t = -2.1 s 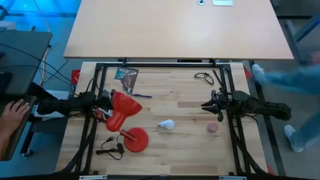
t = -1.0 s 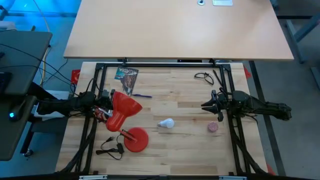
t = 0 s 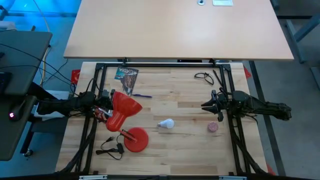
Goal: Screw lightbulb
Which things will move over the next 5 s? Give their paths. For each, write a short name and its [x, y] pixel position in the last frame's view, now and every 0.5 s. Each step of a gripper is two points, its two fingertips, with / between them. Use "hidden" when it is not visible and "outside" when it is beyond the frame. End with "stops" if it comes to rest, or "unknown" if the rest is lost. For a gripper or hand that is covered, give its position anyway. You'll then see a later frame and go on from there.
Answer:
robot's left gripper: [126, 105]/[126, 105] [126, 103]/[126, 103] [113, 78]/[113, 78] [117, 68]/[117, 68] [98, 60]/[98, 60] [94, 70]/[94, 70] [90, 106]/[90, 106] [88, 119]/[88, 119] [93, 122]/[93, 122] [98, 125]/[98, 125] [106, 117]/[106, 117]
robot's right gripper: [201, 109]/[201, 106] [201, 108]/[201, 106] [201, 109]/[201, 106] [201, 103]/[201, 101] [214, 84]/[212, 83] [177, 107]/[177, 105] [180, 102]/[180, 101] [184, 101]/[184, 101] stops

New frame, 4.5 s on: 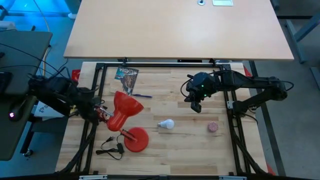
red desk lamp: [126, 120] [130, 121] [134, 122] [134, 122] [134, 122] [135, 121] [141, 116] [148, 107] [153, 102] [155, 101] [155, 97]
white light bulb: [167, 124] [167, 124] [167, 124] [167, 124] [167, 124] [167, 124] [168, 123] [169, 121] [171, 117] stops
robot's left gripper: [98, 125]/[98, 125] [106, 117]/[106, 117] [113, 117]/[113, 117] [110, 144]/[110, 144] [124, 155]/[124, 155] [131, 153]/[131, 153] [138, 151]/[138, 151] [144, 139]/[144, 139] [147, 137]/[147, 137] [155, 141]/[155, 141] [158, 135]/[158, 135]
robot's right gripper: [185, 101]/[185, 101] [185, 101]/[185, 101] [185, 102]/[185, 102] [190, 110]/[190, 110] [190, 108]/[190, 108] [189, 104]/[189, 104] [189, 104]/[189, 104] [192, 103]/[192, 103] [196, 101]/[196, 101] stops

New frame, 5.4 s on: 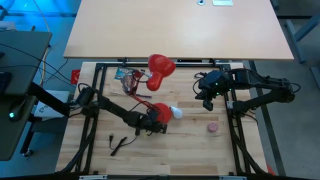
red desk lamp: [155, 87] [155, 85] [149, 89] [142, 94] [134, 98] [137, 97] [139, 99] [149, 108] stops
white light bulb: [177, 112] [180, 107] [179, 102] [179, 97] [178, 93] [180, 97] [181, 104] [178, 110] [172, 114] [166, 116] [167, 116]
robot's left gripper: [162, 126]/[162, 126] [159, 125]/[159, 125] [154, 125]/[154, 125] [149, 130]/[149, 130] [145, 123]/[145, 123] [149, 134]/[149, 135] [149, 144]/[151, 147] [145, 158]/[146, 159] [134, 163]/[135, 164] [131, 159]/[131, 162] [129, 161]/[129, 165]
robot's right gripper: [196, 98]/[196, 98] [196, 98]/[196, 98] [196, 98]/[196, 98] [193, 100]/[193, 100] [188, 99]/[188, 95] [188, 99]/[188, 94] [187, 98]/[188, 94] [186, 98]/[187, 94] [186, 98]/[187, 94] [193, 102]/[193, 98] [193, 102]/[194, 97]

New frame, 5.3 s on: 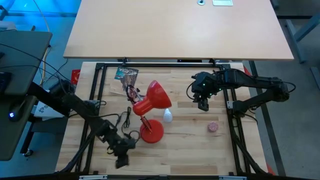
red desk lamp: [150, 109] [150, 109] [150, 107] [150, 93] [150, 87] [150, 87] [150, 84] [151, 82] stops
white light bulb: [167, 116] [173, 114] [174, 114] [171, 114] [168, 115] stops
robot's left gripper: [129, 161]/[129, 164] [141, 149]/[142, 149] [149, 143]/[149, 143] [153, 128]/[153, 128] [153, 127]/[153, 127] [152, 128]/[152, 128] [153, 121]/[153, 121] [154, 126]/[154, 126] [148, 116]/[148, 116] [137, 108]/[137, 108] [135, 107]/[135, 107]
robot's right gripper: [193, 102]/[194, 97] [193, 99]/[194, 94] [192, 97]/[193, 92] [192, 97]/[193, 93] [192, 98]/[193, 93] [192, 97]/[193, 93] [192, 97]/[193, 93] [187, 96]/[189, 93] [181, 87]/[185, 86] [175, 106]/[186, 102] [166, 117]/[177, 116]

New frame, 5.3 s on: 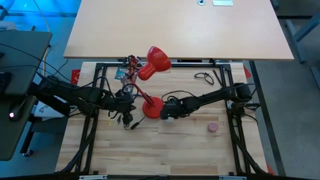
white light bulb: [168, 116] [169, 116] [170, 116] [171, 117] [173, 118] [173, 119] [173, 119] [173, 119] [168, 116] [163, 109] [161, 101]
robot's left gripper: [135, 108]/[135, 108] [135, 107]/[135, 107] [134, 112]/[134, 112] [146, 116]/[145, 120] [167, 113]/[163, 125] [170, 113]/[165, 125] [169, 114]/[167, 120] [169, 115]/[167, 120] [165, 112]/[164, 118] [153, 106]/[153, 111] [155, 100]/[155, 103]
robot's right gripper: [165, 117]/[175, 116] [164, 116]/[175, 114] [168, 122]/[175, 119] [172, 118]/[175, 112] [174, 123]/[174, 117] [173, 125]/[172, 118] [172, 125]/[171, 118] [173, 126]/[171, 118] [178, 117]/[177, 109] [175, 105]/[170, 94] [173, 109]/[171, 91]

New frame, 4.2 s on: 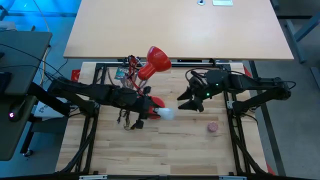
white light bulb: [165, 114] [162, 105] [161, 99] stops
robot's left gripper: [161, 108]/[160, 114] [152, 107]/[152, 111] [155, 96]/[156, 99] [156, 96]/[157, 98] [156, 97]/[157, 98] [157, 97]/[157, 98] [157, 98]/[157, 98] [157, 100]/[157, 99] [158, 96]/[157, 96] [157, 96]/[157, 99] [157, 94]/[156, 99]
robot's right gripper: [178, 108]/[177, 100] [174, 104]/[172, 89] [170, 109]/[170, 90] [166, 104]/[167, 86] [166, 104]/[166, 91] [166, 103]/[165, 90] [166, 106]/[165, 94] [165, 105]/[165, 93] [165, 108]/[166, 91] [173, 106]/[172, 96] [171, 93]/[172, 97]

